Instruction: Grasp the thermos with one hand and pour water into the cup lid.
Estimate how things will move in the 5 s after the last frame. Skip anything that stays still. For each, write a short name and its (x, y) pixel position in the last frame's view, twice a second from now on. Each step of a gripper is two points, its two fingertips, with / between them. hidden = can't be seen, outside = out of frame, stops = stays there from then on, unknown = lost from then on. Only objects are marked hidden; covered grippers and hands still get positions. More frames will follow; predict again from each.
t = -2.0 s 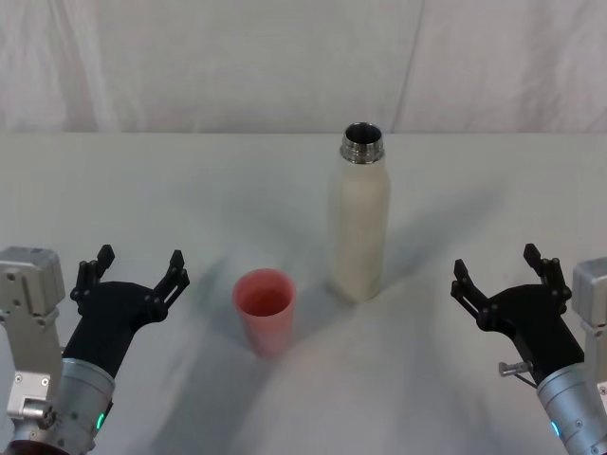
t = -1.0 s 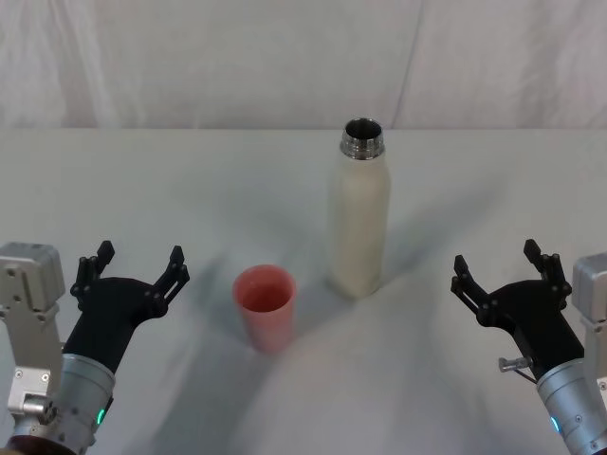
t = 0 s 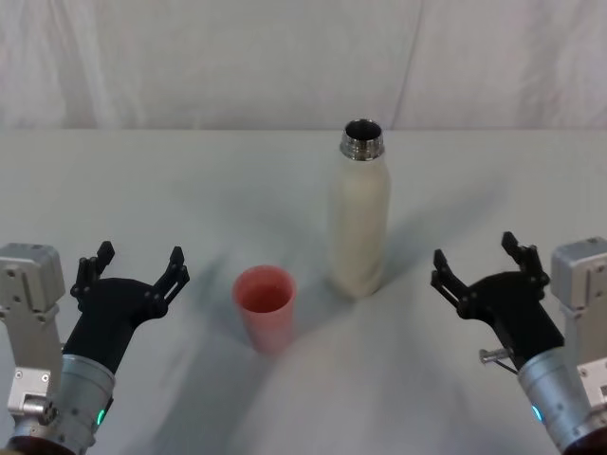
cream thermos bottle: (359, 214) (359, 214) (359, 214) (357, 213) (357, 215) (356, 213) (356, 212) (355, 211) (364, 203) (375, 194) (379, 202)
robot's right gripper: (438, 256)/(503, 240) (401, 248)/(462, 234) (376, 238)/(434, 224) (359, 234)/(417, 219) (346, 231)/(403, 216) (328, 234)/(385, 216) (323, 226)/(378, 211) (319, 226)/(371, 211) (325, 214)/(379, 196) (338, 210)/(395, 187) (355, 222)/(410, 190)

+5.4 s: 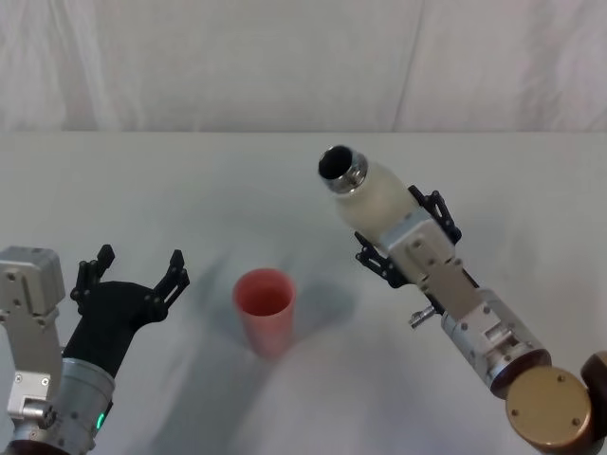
cream thermos bottle: (382, 209) (376, 217) (370, 225) (369, 231) (368, 235) (369, 235) (373, 227) (375, 222) (377, 218) (380, 216) (384, 221)
robot's right gripper: (357, 233)/(408, 194) (356, 242)/(398, 196) (352, 247)/(383, 199) (351, 254)/(374, 205) (352, 257)/(368, 211) (356, 250)/(367, 205) (360, 243)/(369, 199) (364, 238)/(372, 195) (366, 236)/(374, 192) (367, 235)/(377, 191) (369, 241)/(394, 194)

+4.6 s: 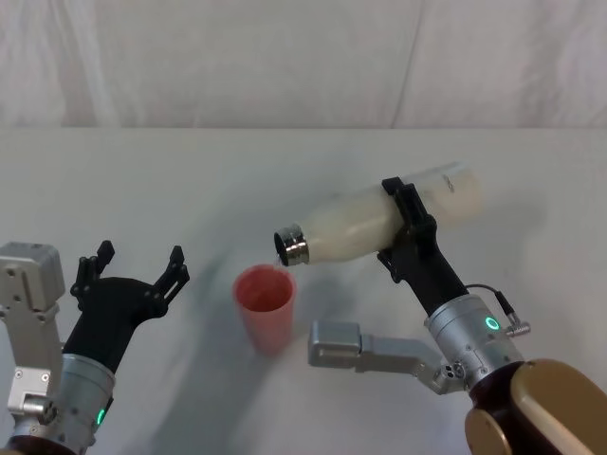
cream thermos bottle: (381, 216) (385, 223) (390, 228) (402, 232) (412, 231) (418, 229) (418, 225) (415, 227) stops
robot's right gripper: (368, 236)/(382, 191) (368, 242)/(395, 195) (370, 251)/(407, 204) (380, 251)/(424, 208) (386, 248)/(439, 211) (385, 247)/(440, 220) (380, 245)/(435, 222) (376, 246)/(429, 227) stops

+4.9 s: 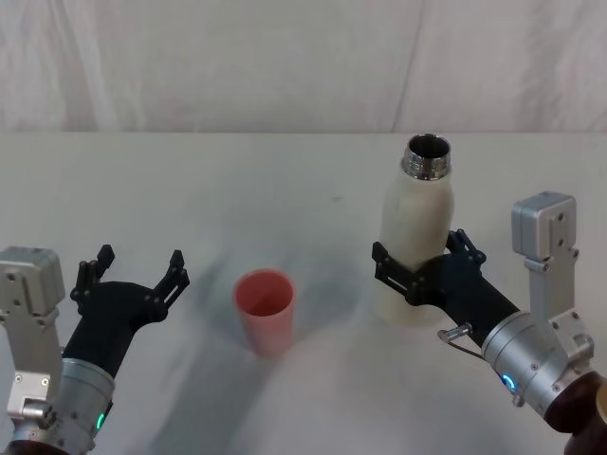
cream thermos bottle: (414, 232) (414, 232) (403, 222) (382, 209) (368, 200) (357, 195) (353, 196) (355, 198) stops
robot's right gripper: (376, 246)/(429, 227) (376, 246)/(429, 227) (365, 238)/(418, 218) (344, 226)/(395, 206) (332, 216)/(382, 198) (320, 212)/(370, 193) (319, 211)/(368, 195) (320, 211)/(369, 196) (320, 212)/(369, 197) (321, 215)/(371, 199) (322, 217)/(373, 201)

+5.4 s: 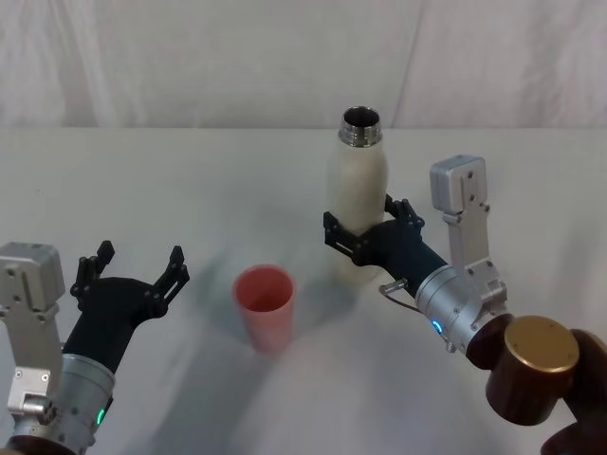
robot's right gripper: (326, 221)/(377, 203) (327, 222)/(379, 204) (326, 222)/(379, 204) (338, 225)/(392, 207) (362, 227)/(419, 209) (380, 246)/(441, 227) (395, 260)/(458, 240) (417, 266)/(481, 249) (429, 262)/(493, 246) stops

